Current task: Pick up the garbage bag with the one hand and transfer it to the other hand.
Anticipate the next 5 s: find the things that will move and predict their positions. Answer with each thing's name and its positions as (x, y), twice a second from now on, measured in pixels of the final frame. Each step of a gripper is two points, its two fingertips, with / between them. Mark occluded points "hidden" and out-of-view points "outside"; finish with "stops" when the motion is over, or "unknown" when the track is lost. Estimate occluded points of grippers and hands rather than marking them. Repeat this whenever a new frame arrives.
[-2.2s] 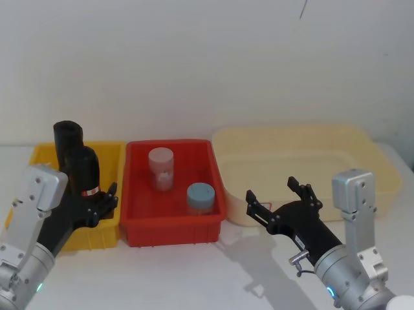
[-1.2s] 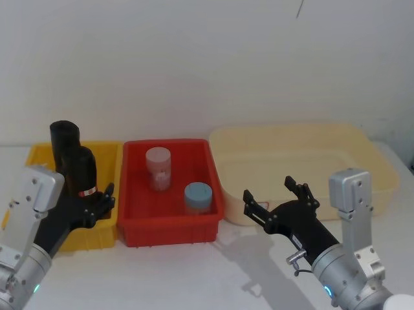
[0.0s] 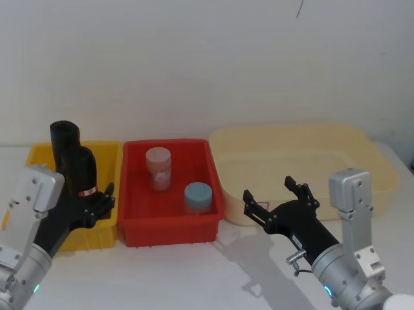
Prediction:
black garbage bag roll: (84, 185) (84, 185) (84, 185) (84, 185) (84, 185) (84, 185) (84, 185) (84, 185) (91, 185) (87, 159) (102, 126)
robot's left gripper: (71, 165)/(115, 185) (71, 165)/(115, 185) (71, 166)/(115, 185) (55, 168)/(103, 184) (32, 168)/(83, 179) (43, 159)/(91, 168) (56, 157)/(101, 165) (66, 159)/(108, 167) (80, 158)/(104, 163) (77, 133)/(99, 139) (98, 91)/(118, 99)

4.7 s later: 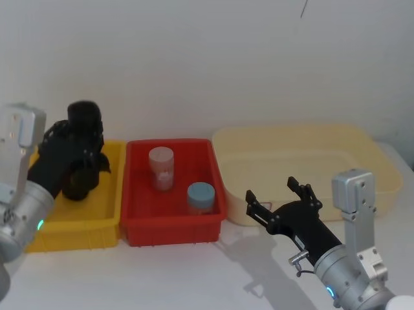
black garbage bag roll: (85, 145) (113, 114) (164, 109) (210, 114) (234, 122) (248, 127) (254, 130) (259, 133) (261, 134) stops
robot's left gripper: (80, 114)/(100, 120) (116, 81)/(135, 90) (170, 77)/(187, 87) (218, 83)/(234, 93) (239, 90)/(254, 99) (254, 97)/(269, 105) (261, 100)/(275, 108) stops
robot's right gripper: (246, 190)/(286, 176) (246, 190)/(286, 176) (246, 190)/(286, 176) (246, 190)/(286, 176) (246, 190)/(286, 176) (246, 190)/(286, 176) (245, 180)/(286, 164) (241, 168)/(283, 151) (238, 162)/(279, 145) (236, 153)/(273, 139) (245, 146)/(266, 139)

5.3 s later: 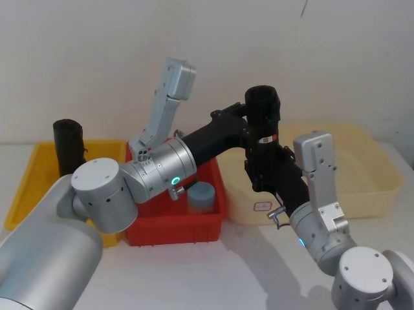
black garbage bag roll: (263, 134) (268, 132) (289, 122) (326, 126) (336, 154) (336, 168) stops
robot's left gripper: (261, 101)/(279, 110) (254, 97)/(286, 114) (254, 97)/(286, 115) (254, 97)/(286, 115) (252, 97)/(285, 114) (225, 84)/(261, 102) (175, 78)/(216, 96) (103, 90)/(151, 105) (11, 118)/(68, 127) outside/(13, 146) outside
robot's right gripper: (246, 147)/(266, 140) (249, 146)/(269, 139) (270, 134)/(288, 131) (314, 129)/(332, 129) (319, 131)/(353, 131) (300, 123)/(336, 120) (255, 136)/(290, 127) (217, 163)/(251, 150) (203, 177)/(236, 161) (187, 195)/(220, 173) (183, 207)/(214, 182)

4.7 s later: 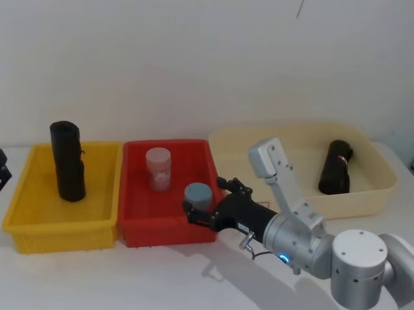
jar with blue lid: (199, 203) (199, 203) (199, 203) (198, 203) (198, 203) (197, 203) (198, 197) (213, 164) (232, 152) (249, 163) (259, 170)
robot's left gripper: outside/(3, 150) outside outside stops
robot's right gripper: (183, 202)/(215, 178) (185, 207)/(216, 183) (188, 202)/(220, 180) (186, 203)/(217, 181) (181, 205)/(212, 182) (182, 201)/(206, 184) (185, 195)/(206, 181) (198, 152)/(221, 141) (233, 113)/(258, 106) (243, 133)/(267, 126) (245, 156)/(276, 145)

